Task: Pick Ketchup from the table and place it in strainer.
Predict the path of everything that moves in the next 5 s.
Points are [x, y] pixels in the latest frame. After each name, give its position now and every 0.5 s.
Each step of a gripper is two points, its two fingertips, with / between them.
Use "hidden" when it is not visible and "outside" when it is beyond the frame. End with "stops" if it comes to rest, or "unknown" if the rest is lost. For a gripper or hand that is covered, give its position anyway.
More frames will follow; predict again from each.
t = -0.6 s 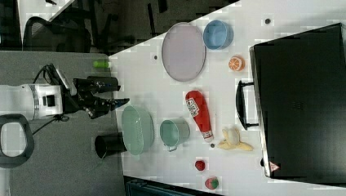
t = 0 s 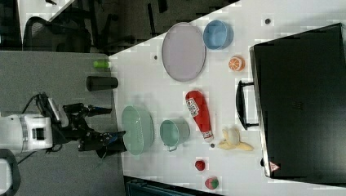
red ketchup bottle: [200, 114] [200, 114] [200, 114] [199, 114] [199, 114] [191, 111] [168, 109] [127, 111] [124, 118] [131, 125] [136, 131]
black robot gripper: [112, 110]/[125, 133] [156, 116]/[164, 123] [180, 114]/[186, 114] [190, 106]/[196, 107] [200, 111]/[206, 112] [197, 110]/[202, 111] [174, 109]/[179, 109] [134, 111]/[138, 111] [128, 119]/[133, 119] [131, 128]/[136, 129] [130, 133]/[136, 135]

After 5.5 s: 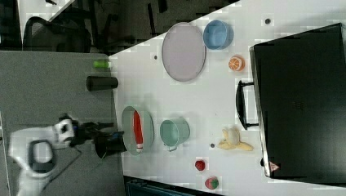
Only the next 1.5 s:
black robot gripper: [114, 125]/[124, 133] [117, 112]/[129, 131] [121, 100]/[134, 129] [123, 107]/[134, 133]

